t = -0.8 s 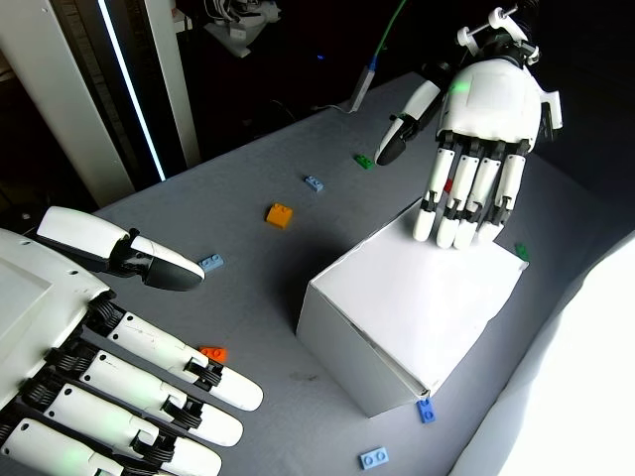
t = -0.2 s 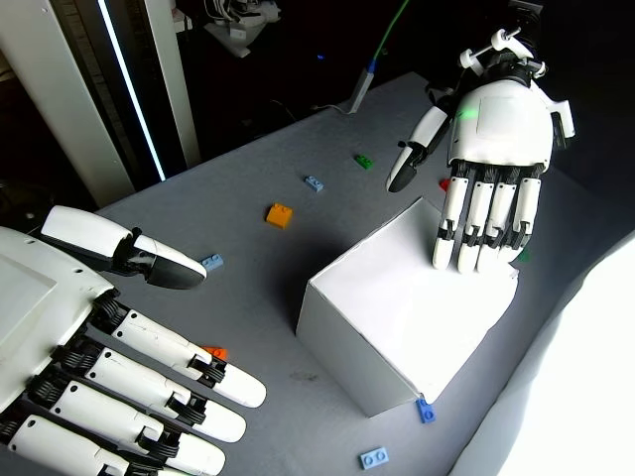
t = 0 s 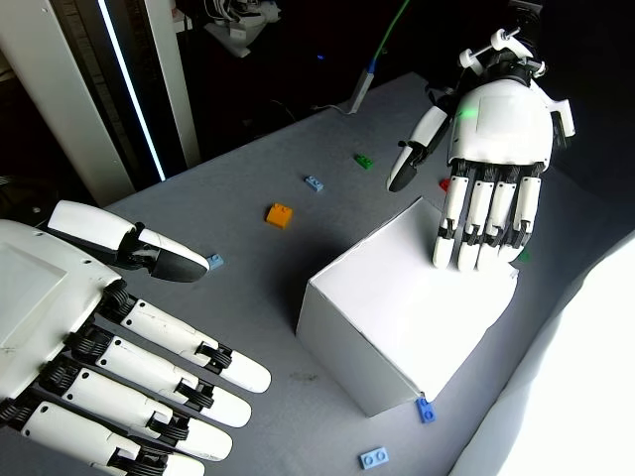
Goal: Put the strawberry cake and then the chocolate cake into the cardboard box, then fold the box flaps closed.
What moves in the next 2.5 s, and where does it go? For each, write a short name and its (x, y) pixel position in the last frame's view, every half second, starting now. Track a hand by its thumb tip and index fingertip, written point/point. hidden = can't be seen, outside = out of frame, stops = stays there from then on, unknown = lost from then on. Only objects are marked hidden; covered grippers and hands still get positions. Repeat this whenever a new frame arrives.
left robot hand: (205, 269)/(267, 382) (205, 270)/(267, 384) (204, 270)/(205, 364) (206, 267)/(201, 347) (207, 264)/(197, 330) (208, 262)/(195, 320)
right robot hand: (391, 189)/(440, 265) (424, 171)/(481, 242) (436, 158)/(480, 211) (428, 150)/(465, 193) (420, 142)/(450, 175) (415, 137)/(440, 165)

